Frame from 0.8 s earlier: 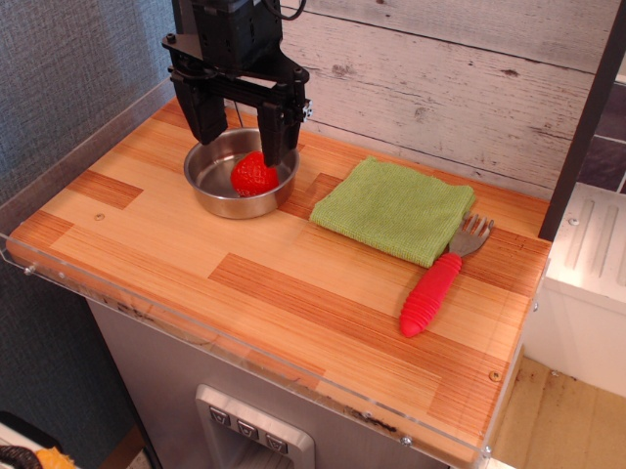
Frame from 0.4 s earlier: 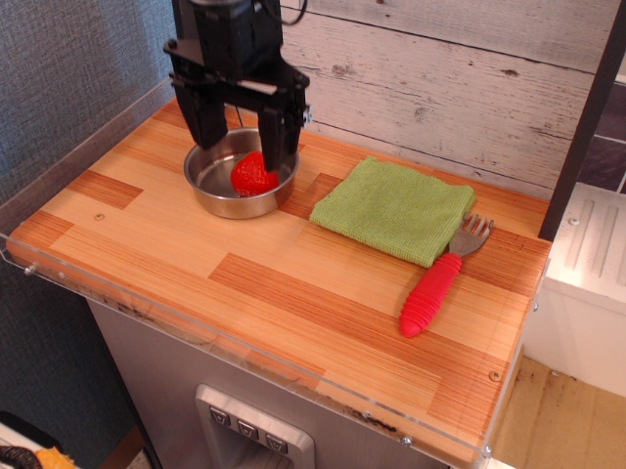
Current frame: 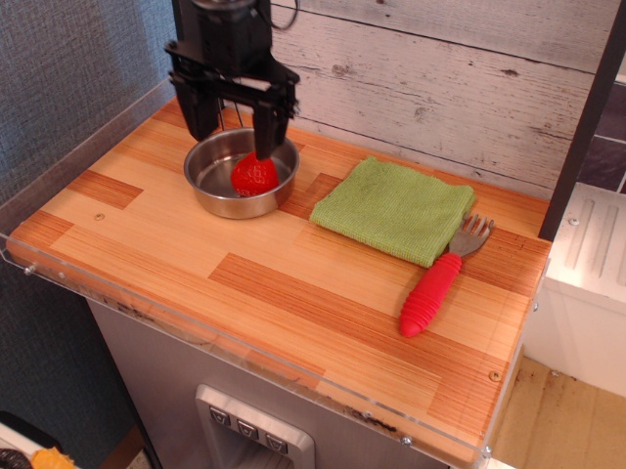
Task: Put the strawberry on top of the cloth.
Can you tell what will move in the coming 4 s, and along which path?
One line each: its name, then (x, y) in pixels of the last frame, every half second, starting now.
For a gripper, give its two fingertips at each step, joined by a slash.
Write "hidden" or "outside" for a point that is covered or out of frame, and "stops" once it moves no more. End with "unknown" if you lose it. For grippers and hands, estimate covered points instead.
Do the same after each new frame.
red strawberry: (254, 175) (254, 175) (252, 170) (249, 159) (306, 137) (360, 138) (375, 171) (376, 179) (365, 177)
black robot gripper: (202, 138)/(265, 158) (206, 160)/(266, 180) (210, 170)/(265, 189) (213, 163)/(261, 178) (269, 143)/(320, 160) (322, 140)/(375, 160) (337, 156)/(397, 180) (320, 162)/(383, 187) (267, 171)/(332, 196)

